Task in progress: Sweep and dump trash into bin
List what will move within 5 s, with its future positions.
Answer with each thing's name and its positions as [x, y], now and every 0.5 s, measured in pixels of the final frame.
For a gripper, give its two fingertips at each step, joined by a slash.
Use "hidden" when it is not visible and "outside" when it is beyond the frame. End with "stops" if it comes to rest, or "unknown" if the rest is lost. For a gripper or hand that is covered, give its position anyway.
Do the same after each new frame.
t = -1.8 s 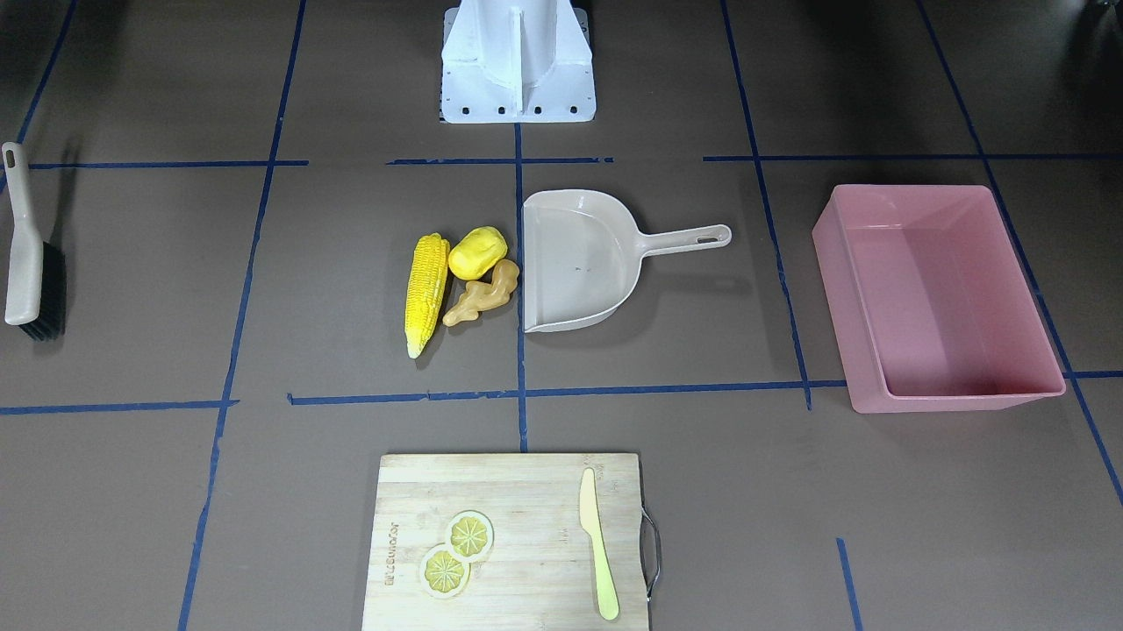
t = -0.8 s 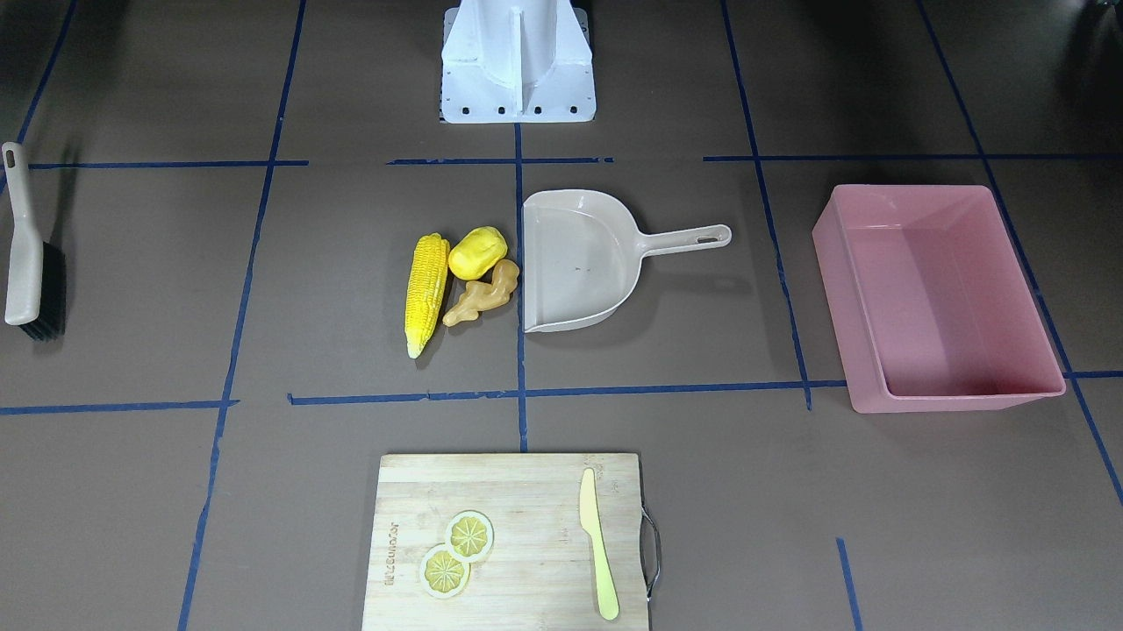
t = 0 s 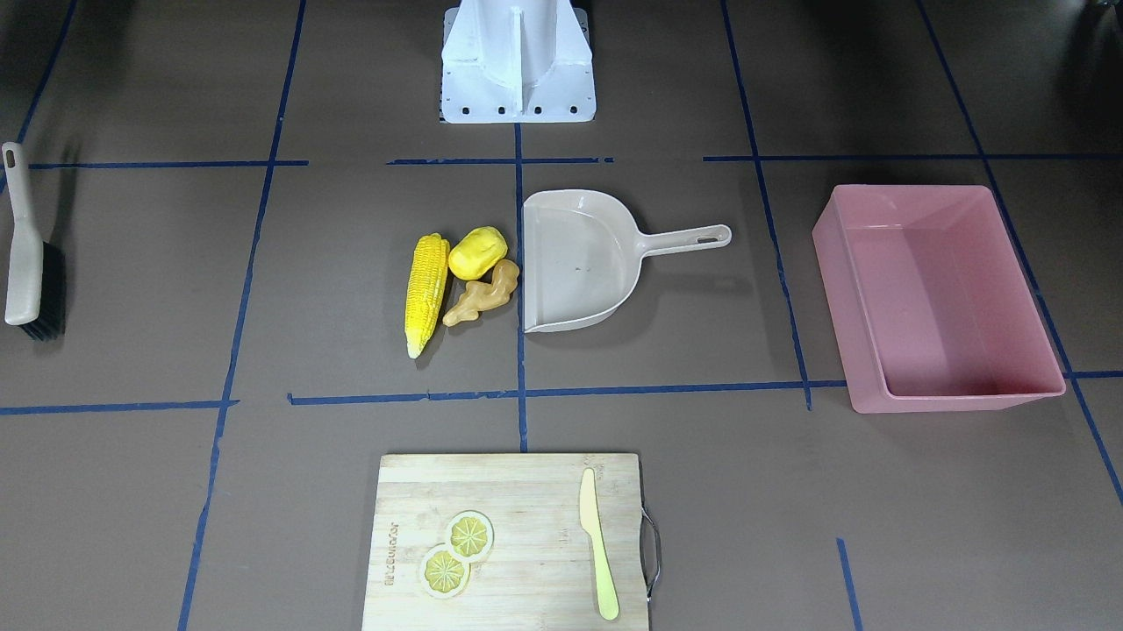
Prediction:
robot's left gripper: outside outside outside outside outside outside outside/[1093, 226] [952, 282]/[890, 219] [775, 252]/[744, 186] [689, 232]/[677, 174] [672, 249]/[667, 194]
robot's right gripper: outside outside outside [49, 213]/outside [66, 219]/[22, 225] [57, 221]/[39, 223] [70, 218]/[53, 221] stops

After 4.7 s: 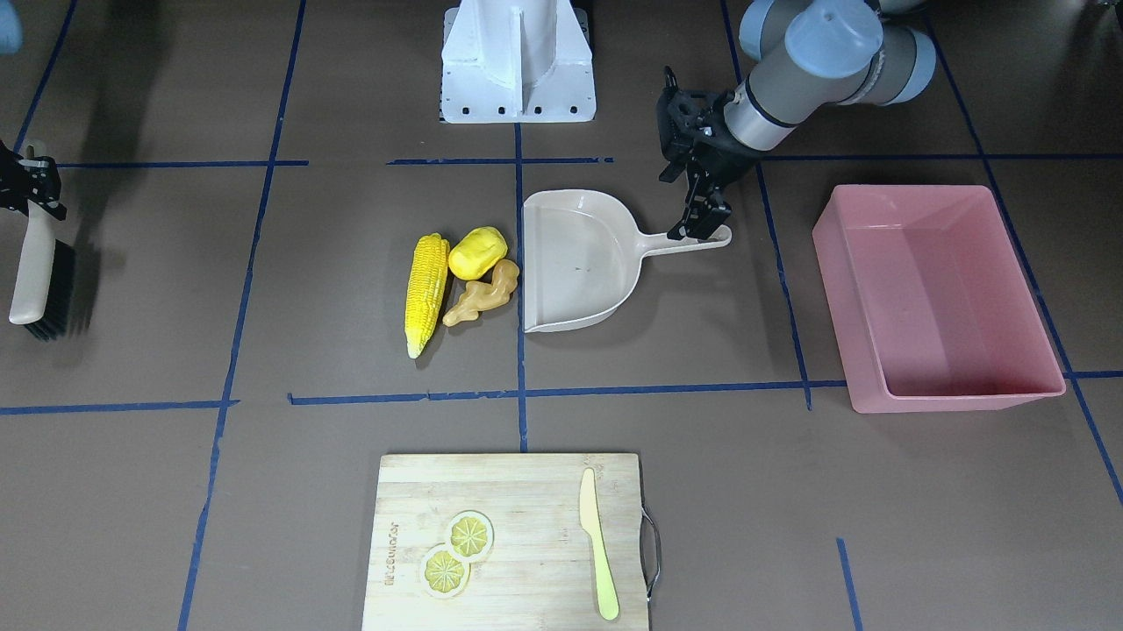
white brush with black bristles: [40, 258] [40, 258] [40, 258] [40, 258] [40, 258] [40, 258] [40, 258] [43, 256] [45, 254] [86, 247] [128, 239]
robot's left gripper: [677, 236]/[669, 179] [672, 255]/[667, 200] [679, 266]/[671, 211] [680, 269]/[672, 219] [671, 263]/[666, 222] [657, 257]/[651, 217] [649, 247]/[647, 226] [665, 256]/[661, 236] [665, 255]/[662, 235] [654, 261]/[652, 241] [653, 269]/[650, 249]
robot's right gripper: [71, 218]/[54, 222] [71, 218]/[54, 222] [71, 218]/[54, 222] [70, 218]/[54, 221] [70, 217]/[53, 221] [70, 217]/[53, 220] [70, 217]/[53, 220] [70, 217]/[53, 220] [76, 214]/[59, 218] [99, 204]/[83, 207] [166, 194]/[151, 197]

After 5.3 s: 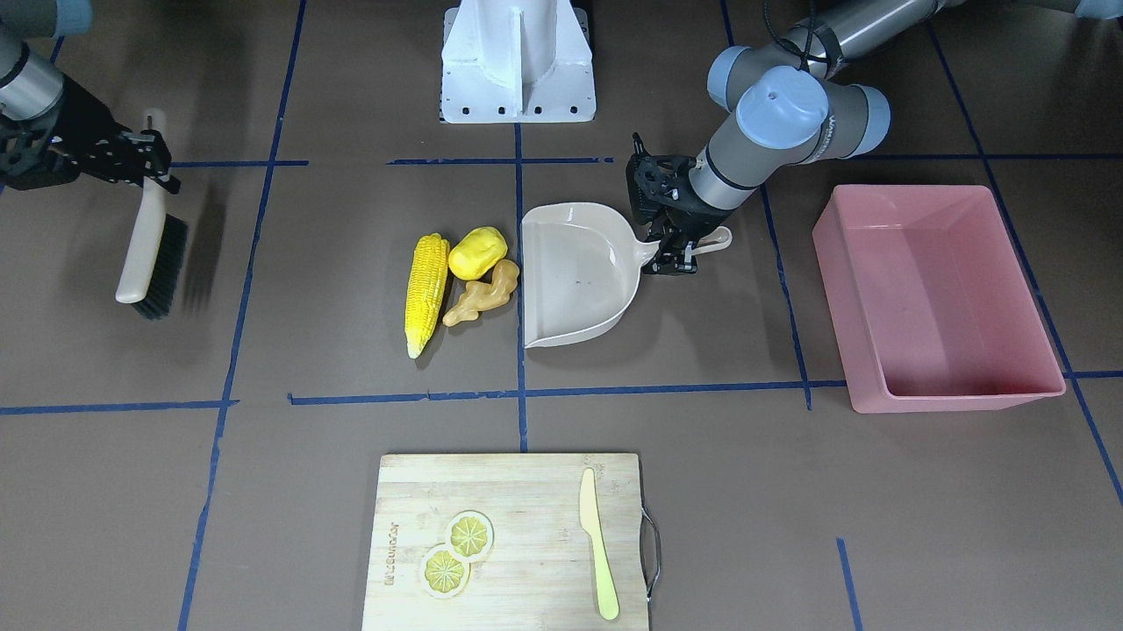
white brush with black bristles: [151, 235] [247, 238] [324, 241] [365, 243] [406, 245] [432, 244] [455, 242] [478, 240] [501, 237] [517, 235] [529, 231]
yellow corn cob: [426, 293] [426, 293] [429, 293] [436, 296] [443, 298] [466, 301] [488, 301] [509, 299] [529, 298] [544, 298] [557, 298]
yellow lemon-like lump: [477, 252] [477, 252] [478, 252] [482, 252] [485, 252] [502, 250] [519, 244] [536, 238] [553, 232] [564, 230] [573, 230]
tan ginger root: [484, 294] [484, 294] [486, 295] [490, 296] [494, 298] [504, 309] [520, 313] [537, 314] [554, 315] [566, 315] [577, 313]
robot's right gripper: [206, 190]/[191, 193] [290, 191]/[276, 193] [361, 195]/[346, 197] [411, 196]/[396, 197] [440, 209]/[424, 210] [457, 209]/[442, 211] [481, 213]/[465, 215] [503, 209]/[487, 211] [527, 208]/[511, 211] [540, 208]/[525, 211] [555, 207]/[540, 210]

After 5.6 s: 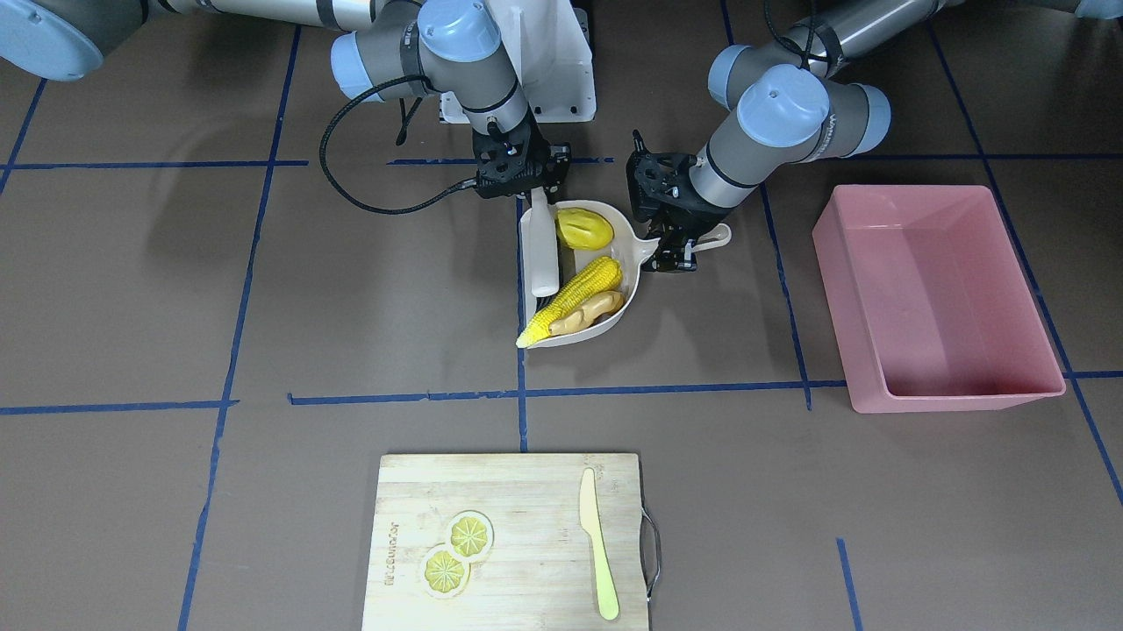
white brush with black bristles: [542, 228] [535, 222] [526, 217] [493, 216] [466, 223] [441, 234] [417, 245] [406, 249] stops
white dustpan: [593, 268] [593, 268] [593, 268] [592, 267] [611, 263] [640, 259] [670, 254] [747, 263] [856, 281] [958, 297] [1018, 301]
yellow corn cob: [572, 298] [572, 298] [572, 298] [569, 295] [588, 291] [616, 285] [645, 279] [726, 289] [840, 308] [948, 324] [1013, 323]
yellow lemon-like lump: [583, 230] [583, 231] [582, 231] [580, 230] [595, 223] [619, 213] [644, 204] [711, 211] [806, 229] [897, 246] [962, 251]
tan ginger root: [588, 312] [588, 312] [588, 312] [585, 309] [607, 307] [642, 305] [676, 302] [762, 311] [880, 328] [992, 342] [1052, 344]
robot's left gripper: [652, 268]/[649, 248] [653, 267]/[650, 247] [653, 267]/[650, 247] [652, 267]/[650, 247] [644, 256]/[640, 236] [655, 244]/[649, 222] [716, 245]/[708, 221] [817, 259]/[805, 234] [936, 264]/[917, 240] [1039, 261]/[1015, 240] outside/[1119, 247]
robot's right gripper: [561, 201]/[545, 204] [555, 193]/[540, 196] [541, 182]/[525, 185] [512, 177]/[495, 179] [466, 186]/[449, 188] [438, 201]/[420, 202] [429, 209]/[411, 210] stops

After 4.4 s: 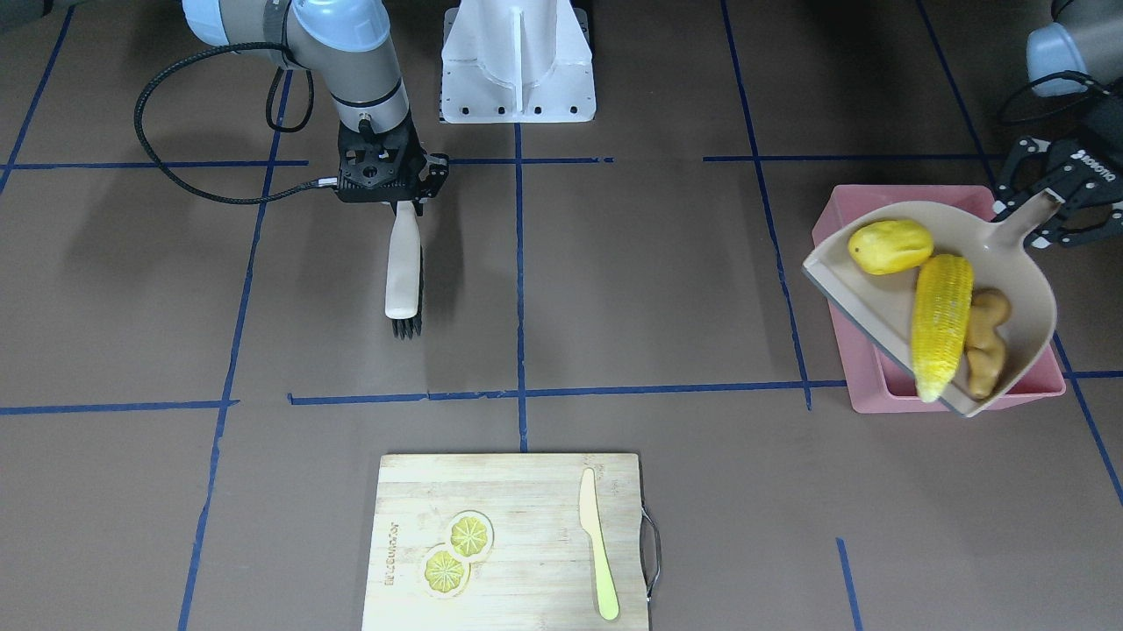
white dustpan: [951, 296] [1011, 301] [1071, 306] [1086, 307] [1090, 305] [1093, 299] [1098, 295] [1105, 298] [1112, 301] [1117, 305] [1120, 309]
yellow corn cob: [941, 324] [1005, 323] [1070, 323] [1066, 315] [1026, 316] [962, 334] [907, 349] [899, 350] [890, 352] stops
yellow lemon-like lump: [890, 245] [954, 250] [1019, 255] [1037, 260] [1040, 261] [1038, 257] [1038, 254] [1047, 256] [1055, 257] [1035, 271] [972, 306]
tan ginger root: [984, 342] [1045, 344] [1106, 347] [1111, 346] [1092, 340] [1061, 327] [1027, 317] [980, 327] [932, 337] [903, 343] [901, 342]
robot's left gripper: [1026, 261]/[1003, 239] outside/[1109, 247] outside outside outside outside outside outside outside outside outside

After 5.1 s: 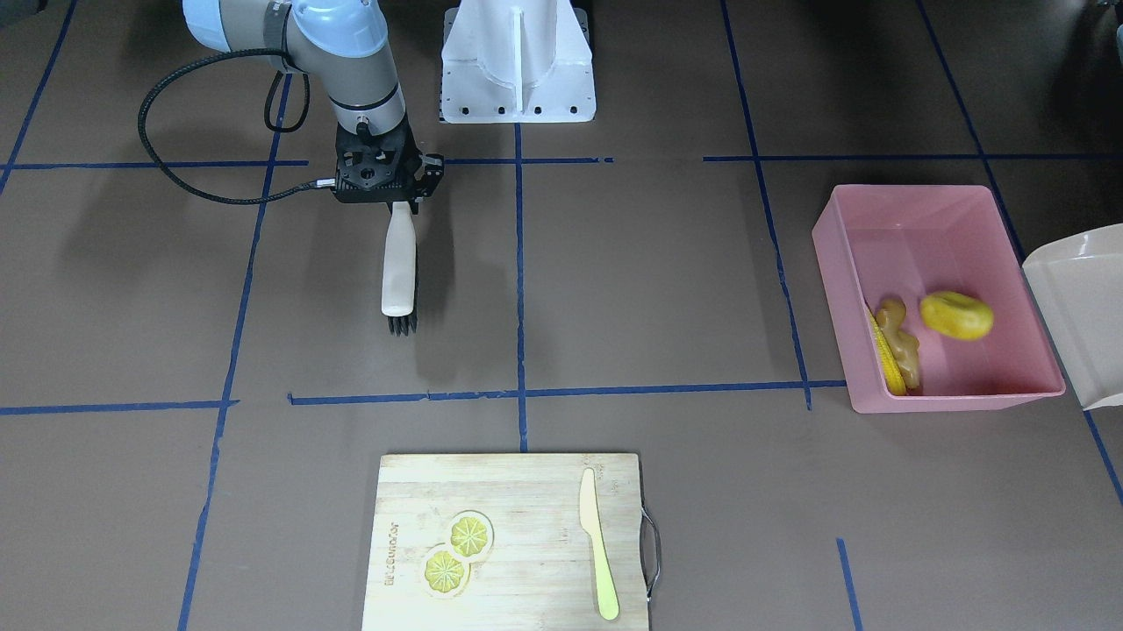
white dustpan: [1121, 310] [1087, 306] [1053, 314] [972, 307] [847, 280] [722, 253] [666, 247] [636, 249] [606, 252] [597, 252] [597, 252]
yellow lemon-like lump: [955, 315] [968, 357] [953, 371] [935, 370] stops
robot's left gripper: outside outside outside [1080, 302]/[1059, 277] [883, 280]/[870, 255] [754, 246]/[749, 223] [692, 239]/[690, 218] [661, 256]/[660, 235] [655, 262]/[654, 228] [667, 276]/[660, 223] [767, 299]/[737, 238]

